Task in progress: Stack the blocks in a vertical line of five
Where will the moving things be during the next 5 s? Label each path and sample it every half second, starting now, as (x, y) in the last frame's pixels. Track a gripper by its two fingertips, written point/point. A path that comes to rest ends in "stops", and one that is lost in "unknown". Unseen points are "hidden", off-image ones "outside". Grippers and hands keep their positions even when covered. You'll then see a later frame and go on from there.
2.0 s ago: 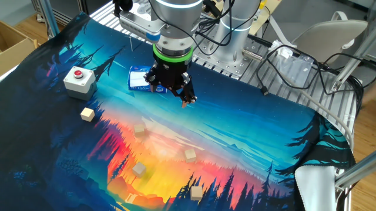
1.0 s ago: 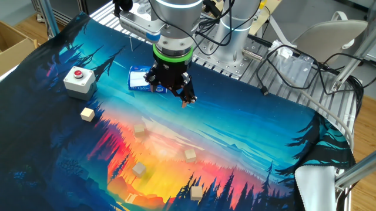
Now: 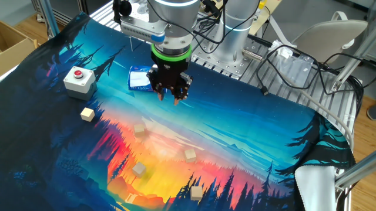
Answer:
gripper: (177, 102)/(161, 98) (169, 101)/(169, 101) (170, 104)/(170, 104) (175, 113)/(175, 113) (180, 125)/(180, 125) (182, 134)/(182, 134) (183, 143)/(183, 143) stops

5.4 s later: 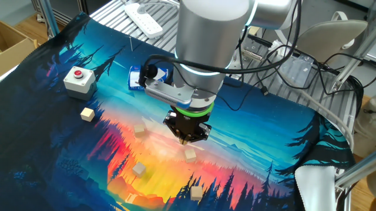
gripper: (184, 142)/(184, 142) (184, 142)/(184, 142) (184, 143)/(184, 143) (184, 143)/(184, 143) (184, 142)/(184, 142) (182, 150)/(182, 150) (187, 164)/(187, 164) (195, 178)/(195, 178) (194, 182)/(194, 182) (193, 185)/(193, 185) (193, 188)/(193, 188)

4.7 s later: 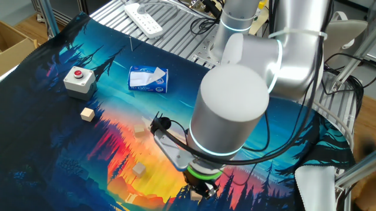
gripper: (193, 187)/(193, 187) (193, 188)/(193, 188) (195, 188)/(195, 188) (197, 192)/(197, 192) (197, 194)/(196, 190) (198, 203)/(193, 184) (198, 202)/(193, 185) (197, 200)/(193, 187) (196, 198)/(193, 189) (198, 198)/(194, 189) (201, 195)/(195, 187)

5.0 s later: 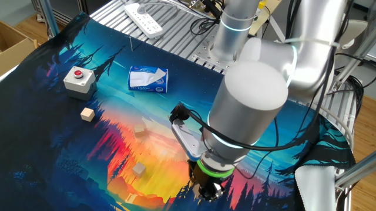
wooden cube: (198, 190) (197, 185) (186, 179) (172, 174) (159, 170) (146, 165) (140, 165) (136, 167) stops
gripper: (201, 195)/(195, 187) (201, 190)/(194, 182) (190, 183)/(181, 177) (173, 177)/(164, 173) (160, 171)/(151, 168) (152, 168)/(143, 165) (145, 170)/(136, 167) (142, 170)/(133, 167) stops

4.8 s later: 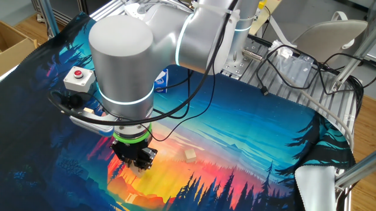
gripper: (140, 169)/(131, 166) (142, 169)/(133, 165) (142, 170)/(133, 166) (142, 169)/(133, 166) (143, 171)/(132, 165) (148, 173)/(127, 161) (146, 170)/(127, 161) (146, 165)/(128, 157) (138, 160)/(120, 154) (121, 157)/(108, 153) (119, 154)/(99, 148)

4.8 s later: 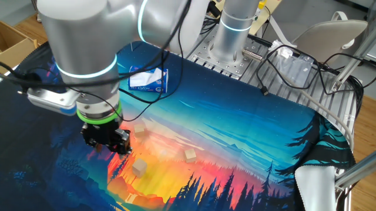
gripper: (119, 156)/(101, 150) (113, 153)/(93, 147) (113, 154)/(93, 149) (112, 156)/(93, 150) (107, 154)/(100, 151) (103, 153)/(103, 153) (103, 153)/(103, 153) (104, 152)/(104, 152) (101, 149)/(101, 149) (96, 136)/(96, 136) (97, 134)/(97, 134)

